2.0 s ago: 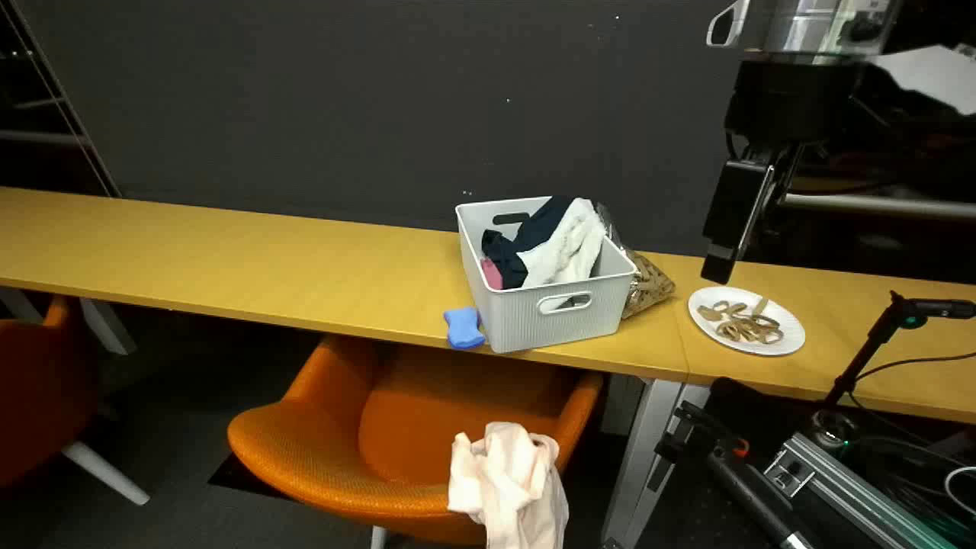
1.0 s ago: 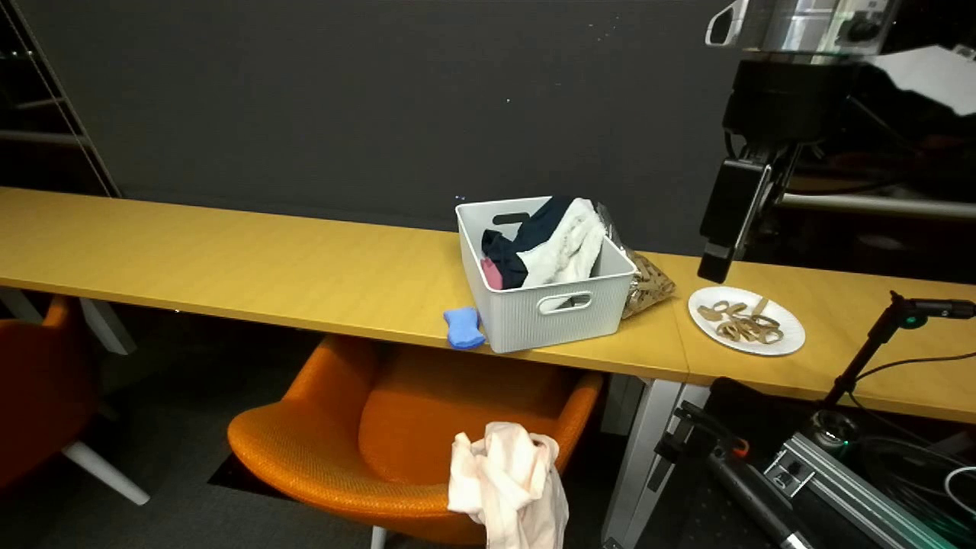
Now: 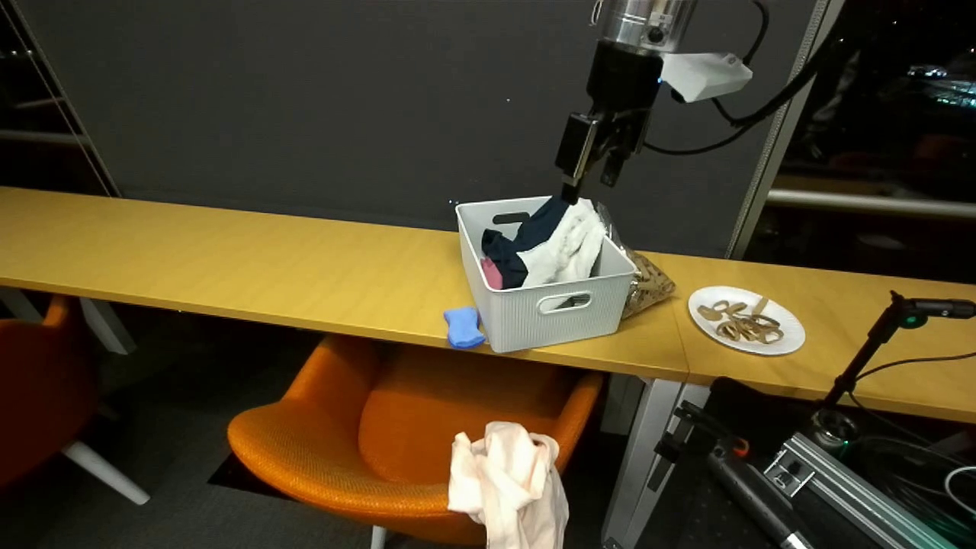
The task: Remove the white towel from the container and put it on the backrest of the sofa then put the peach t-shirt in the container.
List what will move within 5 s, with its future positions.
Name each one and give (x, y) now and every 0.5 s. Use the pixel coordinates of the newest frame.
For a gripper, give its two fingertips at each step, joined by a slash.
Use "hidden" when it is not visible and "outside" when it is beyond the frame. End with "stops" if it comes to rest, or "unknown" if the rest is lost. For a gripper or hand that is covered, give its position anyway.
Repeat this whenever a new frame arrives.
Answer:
gripper: (607, 184)/(571, 201) (589, 181)/(555, 195) (592, 187)/(560, 200) (604, 214)/(572, 227) (604, 227)/(571, 239) (604, 230)/(571, 243) (610, 230)/(576, 243) (609, 235)/(581, 247) (603, 226)/(581, 235) (598, 224)/(579, 233) (606, 228)/(579, 240)

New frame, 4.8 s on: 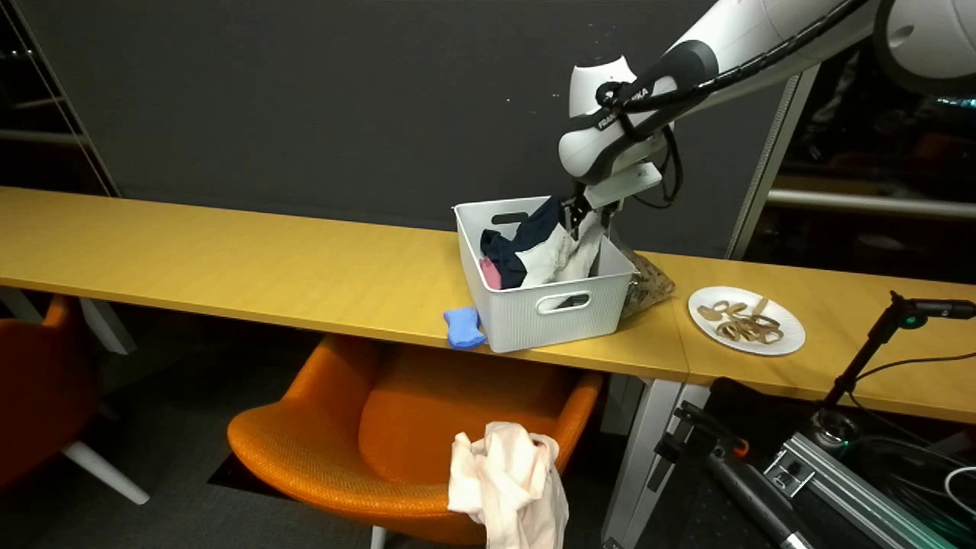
white towel: (564, 249) (563, 249) (562, 248) (560, 244) (558, 240) (538, 220) (494, 217) (435, 310) (376, 403) (334, 453) (291, 491)
gripper: (604, 226)/(576, 238) (605, 235)/(588, 242) (607, 228)/(592, 235) (600, 229)/(597, 229) (595, 213)/(593, 214) (564, 151)/(561, 152) (492, 84)/(489, 85) (369, 177)/(365, 179) (325, 331)/(322, 333) (323, 371)/(320, 374) (265, 415)/(262, 418)

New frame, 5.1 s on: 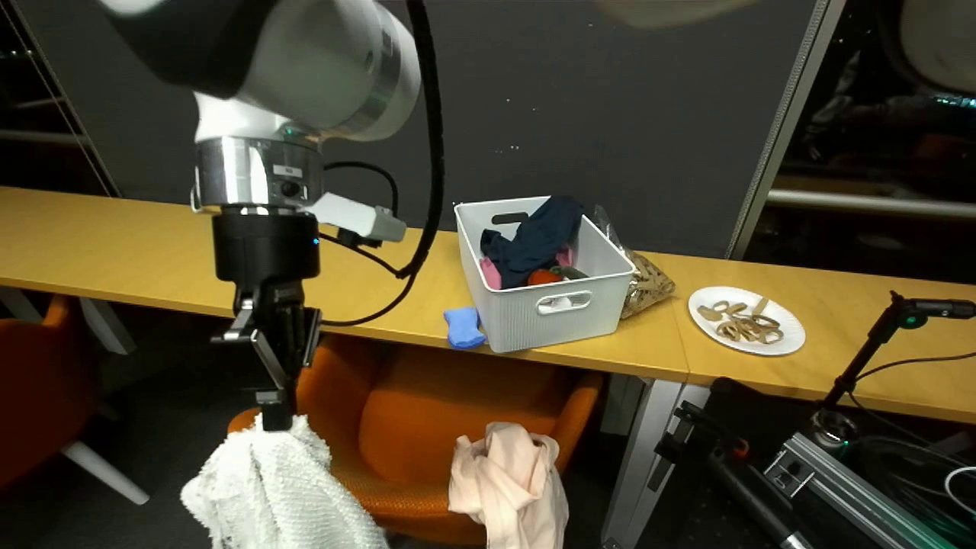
white towel: (278, 503) (345, 472) (359, 493) stops
gripper: (284, 423)/(281, 426) (341, 374)/(339, 376) (366, 318)/(349, 328) (396, 283)/(362, 307) (486, 251)/(463, 277) (548, 280)/(535, 312) (552, 298)/(545, 334) (535, 348)/(533, 391) (555, 412)/(558, 461) (519, 438)/(518, 490) (510, 454)/(508, 480)

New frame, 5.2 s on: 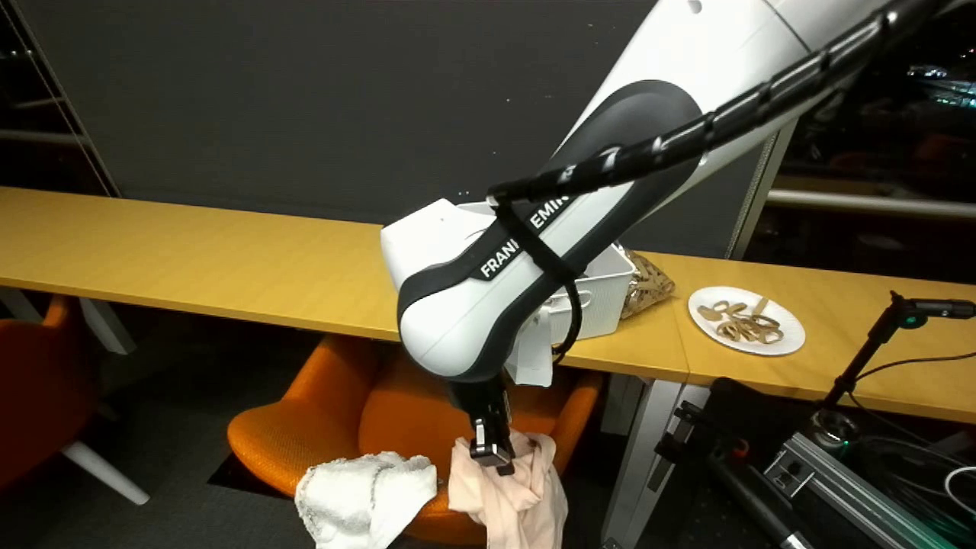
peach t-shirt: (511, 488) (508, 479) (465, 404) (471, 323) (498, 243) (535, 216) (564, 214) (556, 239) (546, 270) stops
blue sponge: hidden hidden hidden hidden (473, 320) (440, 324) stops
gripper: (508, 459)/(508, 474) (491, 426)/(491, 429) (462, 334)/(461, 336) (485, 227)/(484, 229) (548, 146)/(546, 147) (588, 129)/(586, 129) (596, 127)/(594, 127) (539, 199)/(537, 200) (552, 256)/(545, 260) (564, 203)/(536, 216) (603, 174)/(563, 192)

